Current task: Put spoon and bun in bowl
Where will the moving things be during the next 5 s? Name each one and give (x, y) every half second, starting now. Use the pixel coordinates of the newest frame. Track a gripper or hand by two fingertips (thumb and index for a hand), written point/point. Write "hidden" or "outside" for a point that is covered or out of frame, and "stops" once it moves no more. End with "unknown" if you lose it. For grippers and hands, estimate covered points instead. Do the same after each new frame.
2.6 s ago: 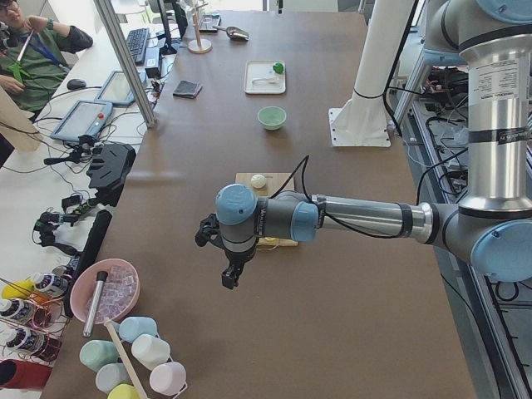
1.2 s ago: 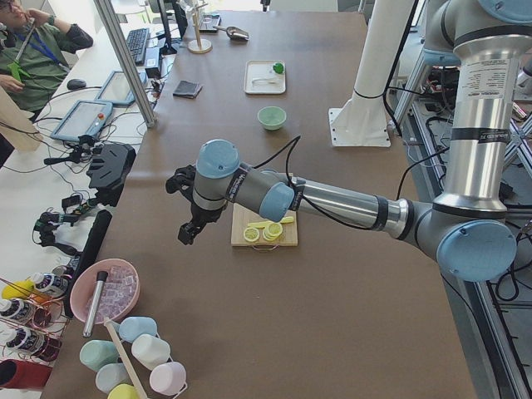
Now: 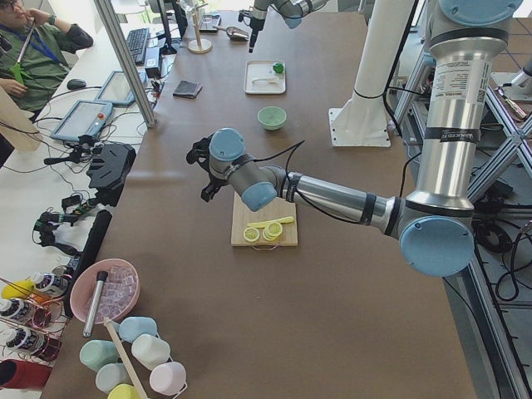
white spoon: (266, 80) (266, 80) (266, 80) (266, 80) (264, 81) (261, 83) (260, 92) (259, 106) (262, 111) (266, 116) (266, 116)
robot's left gripper: (210, 197)/(227, 178) (211, 197)/(228, 178) (212, 197)/(229, 178) (212, 197)/(229, 179) (212, 198)/(229, 179) (213, 198)/(229, 179) (213, 198)/(230, 179) (213, 198)/(230, 179) (214, 198)/(231, 179) (215, 199)/(231, 179) (227, 194)/(237, 173)
robot's right gripper: (249, 52)/(251, 45) (253, 72)/(254, 64) (258, 82)/(259, 74) (260, 84)/(260, 78) (260, 82)/(260, 80) (257, 83)/(257, 82) (251, 88)/(252, 86) (252, 107)/(254, 106) (256, 109)/(259, 107) (249, 94)/(257, 86) (238, 67)/(242, 57)

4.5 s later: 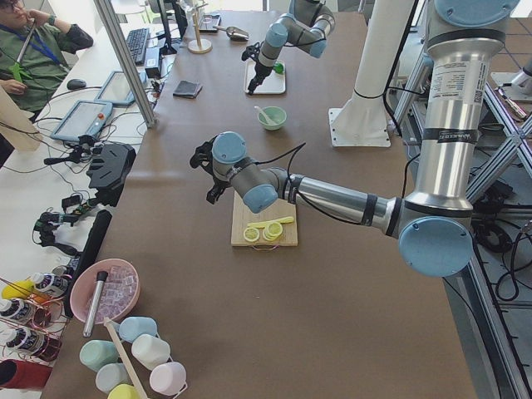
white bun: hidden hidden hidden (258, 180) (258, 180) (258, 180) (258, 180) (258, 155) (259, 130) (264, 126) (270, 122)
robot's left gripper: (216, 199)/(231, 179) (228, 193)/(238, 172) (241, 192)/(250, 174) (249, 192)/(257, 175) (254, 189)/(263, 173) (254, 188)/(263, 174) (257, 186)/(263, 177) (257, 168)/(259, 166) (260, 133)/(261, 131) (272, 115)/(273, 114) (268, 118)/(274, 106)
robot's right gripper: (248, 93)/(257, 83) (237, 66)/(241, 56) (241, 42)/(241, 33) (249, 23)/(246, 15) (253, 17)/(250, 9) stops

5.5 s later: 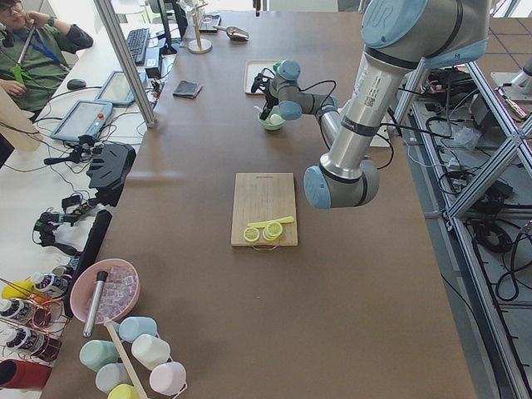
hand (as seen in image) on the right: (30, 24)/(23, 17) (30, 24)/(24, 17) (30, 25)/(24, 17) (30, 25)/(24, 18) (30, 26)/(24, 19) (29, 27)/(23, 20) (30, 30)/(24, 24) (31, 32)/(24, 29) (30, 32)/(21, 31) (35, 31)/(28, 32) (34, 27)/(28, 29)
robot's left gripper: (261, 120)/(268, 105) (235, 136)/(245, 122) (203, 177)/(219, 160) (204, 248)/(222, 225) (213, 275)/(229, 249) stops
robot's right gripper: (257, 17)/(254, 10) (266, 17)/(264, 10) (272, 14)/(272, 6) stops

